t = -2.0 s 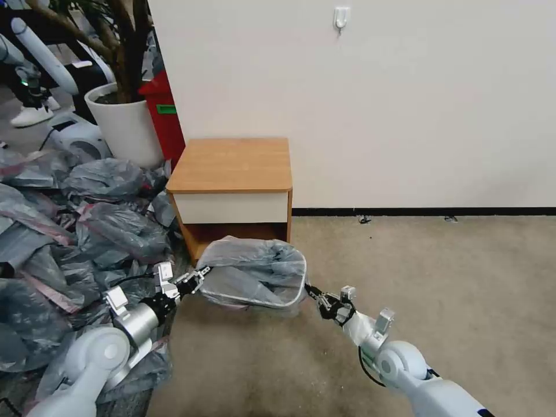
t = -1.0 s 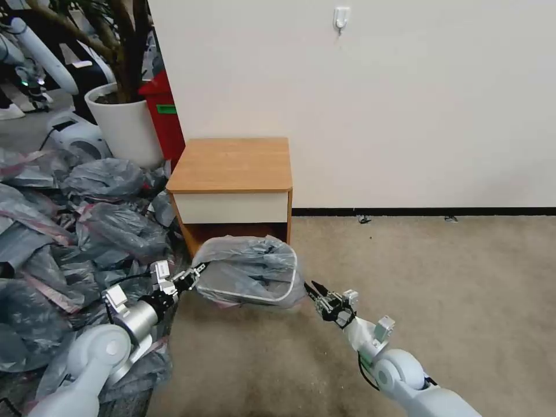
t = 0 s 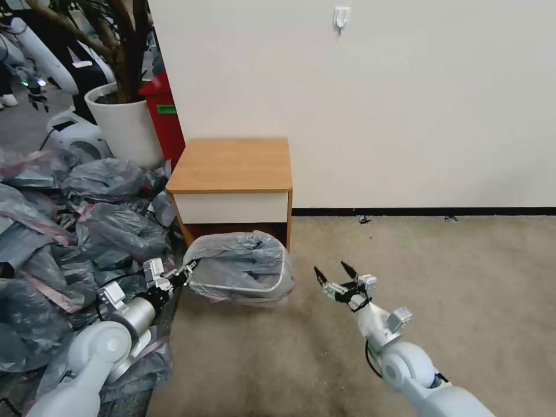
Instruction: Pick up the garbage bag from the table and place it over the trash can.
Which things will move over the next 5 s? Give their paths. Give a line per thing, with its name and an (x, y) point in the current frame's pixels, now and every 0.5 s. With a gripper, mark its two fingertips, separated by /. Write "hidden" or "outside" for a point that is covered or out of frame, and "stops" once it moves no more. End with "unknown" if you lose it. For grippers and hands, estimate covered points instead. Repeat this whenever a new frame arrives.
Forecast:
gray garbage bag: (239, 268) (239, 272) (247, 278) (253, 281) (255, 283) (257, 285) (261, 286) (262, 287) (265, 288) (267, 290) (270, 292)
white trash can: (235, 268) (238, 274) (247, 279) (252, 282) (254, 284) (256, 286) (260, 287) (261, 288) (264, 289) (267, 291) (269, 293)
robot's left gripper: (199, 259)/(201, 258) (200, 262)/(202, 261) (206, 259)/(209, 259) (217, 262)/(220, 262) (220, 264)/(223, 265) (222, 263)/(226, 264) (226, 264)/(229, 265) (228, 264)/(231, 265) (229, 264)/(233, 265) (231, 265)/(234, 265) (233, 267)/(236, 268)
robot's right gripper: (340, 267)/(314, 272) (325, 244)/(308, 253) (286, 269)/(285, 269) (269, 283)/(268, 283) (275, 291)/(275, 291) (268, 292)/(268, 293) (265, 291)/(265, 292) (260, 290)/(260, 290) (257, 292)/(257, 292) stops

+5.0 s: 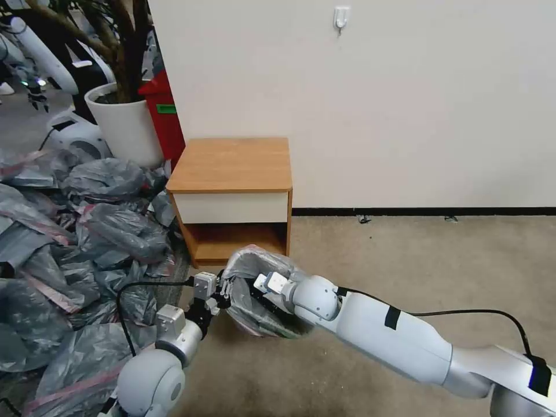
gray garbage bag: (270, 292) (271, 294) (271, 295) (270, 294) (268, 292) (266, 290) (268, 289) (271, 289) (280, 293) (289, 301) (288, 311)
white trash can: (269, 293) (270, 295) (270, 296) (269, 295) (267, 293) (265, 291) (267, 290) (271, 290) (279, 296) (287, 307) (286, 317)
robot's left gripper: (233, 267)/(236, 268) (234, 268)/(238, 268) (234, 269)/(238, 270) (232, 269)/(235, 269) (229, 268)/(233, 269) (226, 267)/(229, 267) (225, 268)/(229, 268) (223, 270)/(226, 270) (233, 280)/(236, 280) (241, 293)/(243, 292) (241, 303)/(244, 301)
robot's right gripper: (259, 294)/(259, 294) (264, 298)/(264, 298) (267, 300)/(267, 300) (267, 298)/(267, 298) (265, 297)/(265, 297) (263, 293)/(263, 293) (263, 286)/(263, 286) (287, 250)/(287, 250) (341, 196)/(340, 197) (394, 220)/(367, 223) (411, 224)/(363, 230)

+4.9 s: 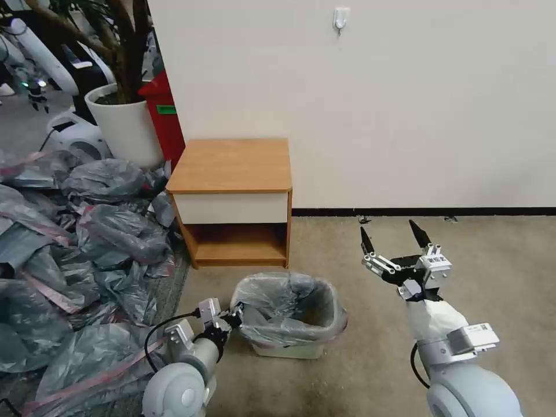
gray garbage bag: (288, 310) (286, 315) (285, 318) stops
robot's left gripper: (241, 302)/(244, 301) (239, 308)/(242, 306) (232, 314)/(250, 309) (224, 317)/(244, 312) (225, 321)/(248, 317) (221, 323)/(249, 317) (213, 325)/(245, 319) (213, 325)/(245, 321) (219, 323)/(250, 324) (229, 318)/(257, 324) (215, 269)/(244, 277)
robot's right gripper: (411, 223)/(364, 229) (407, 226)/(360, 233) (407, 225)/(360, 231) (408, 225)/(361, 231) (410, 224)/(363, 230) (411, 225)/(363, 231) (410, 228)/(362, 233) (408, 232)/(361, 237) (409, 234)/(362, 238) (411, 236)/(363, 239) (413, 232)/(364, 237)

